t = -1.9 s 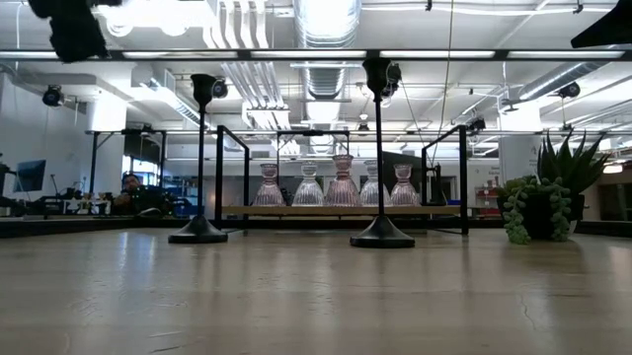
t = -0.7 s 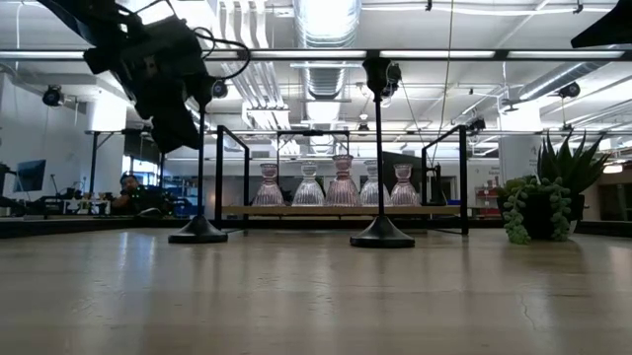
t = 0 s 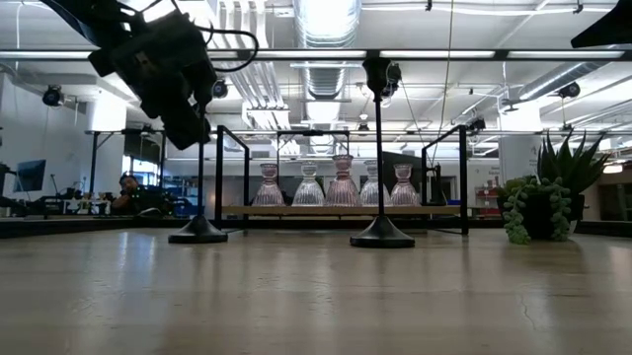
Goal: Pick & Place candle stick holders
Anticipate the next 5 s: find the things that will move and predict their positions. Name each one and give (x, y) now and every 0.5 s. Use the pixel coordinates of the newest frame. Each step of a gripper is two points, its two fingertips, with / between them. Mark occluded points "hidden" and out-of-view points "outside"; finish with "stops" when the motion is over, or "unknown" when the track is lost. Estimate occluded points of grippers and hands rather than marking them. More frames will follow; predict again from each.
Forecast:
black candlestick holder: (200, 160) (205, 161) (256, 120) (271, 143) (259, 146) (252, 148) stops
robot's left gripper: (209, 135)/(203, 126) (219, 122)/(219, 121) (257, 92)/(257, 91) (277, 116)/(278, 116) (261, 120)/(262, 120) (256, 125)/(257, 124) (257, 124)/(258, 124) (261, 125)/(261, 125) (260, 129)/(263, 128) (261, 129)/(268, 124) (248, 120)/(258, 112)

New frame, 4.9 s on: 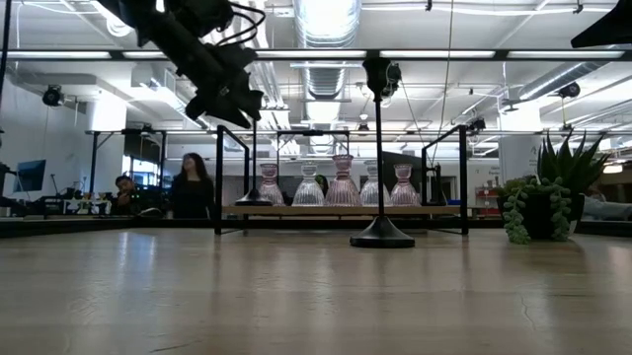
robot's left gripper: (253, 122)/(262, 114) (220, 106)/(229, 96) (185, 74)/(193, 60) (163, 5)/outside outside outside outside outside outside outside outside

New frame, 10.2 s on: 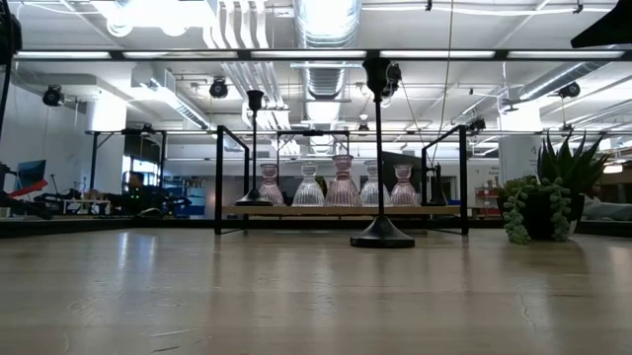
black candlestick holder: hidden hidden hidden (339, 5) (352, 38) (349, 80) (349, 111) (342, 134) (342, 148) stops
robot's left gripper: outside outside outside outside outside (349, 53)/(350, 52) (353, 85)/(354, 85) (348, 107)/(348, 107) (353, 122)/(354, 122) (350, 127)/(350, 127) (350, 131)/(350, 130)

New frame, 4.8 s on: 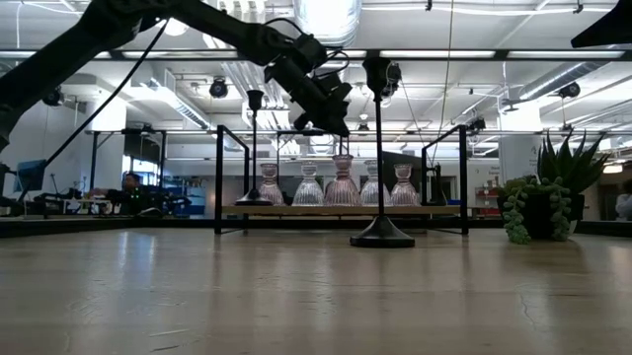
robot's left gripper: (348, 131)/(349, 131) (352, 130)/(352, 129) (349, 133)/(352, 131) (347, 137)/(351, 135) (343, 140)/(351, 133) (329, 119)/(336, 112) (289, 23)/(293, 14) outside outside (84, 3)/(84, 3) (100, 46)/(100, 46)
robot's right gripper: (571, 44)/(571, 44) (571, 44)/(571, 44) (571, 44)/(571, 44) (572, 44)/(572, 44) (571, 44)/(571, 44) (571, 44)/(571, 44) (571, 44)/(571, 44) (569, 38)/(569, 38) (567, 32)/(567, 32) (567, 32)/(567, 32) outside

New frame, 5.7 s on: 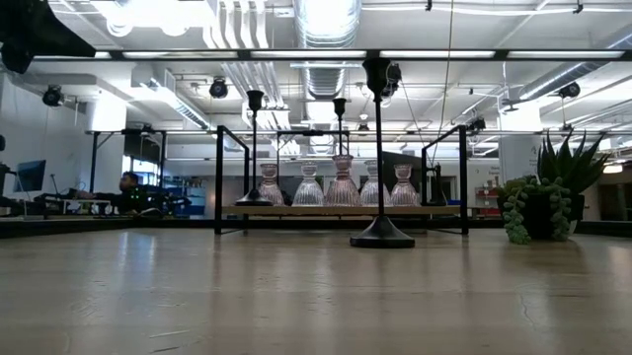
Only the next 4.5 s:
black candlestick holder: (380, 153) (380, 153) (380, 153) (380, 153) (380, 153) (380, 153) (379, 153) (381, 64) (400, 86) (408, 112)
robot's right gripper: outside (482, 10)/(482, 10) (439, 64)/(440, 75) (424, 93)/(424, 104) (408, 116)/(409, 127) (386, 115)/(388, 124) (362, 127)/(366, 133) (371, 44)/(371, 44) (397, 65)/(397, 65) (398, 94)/(398, 94)

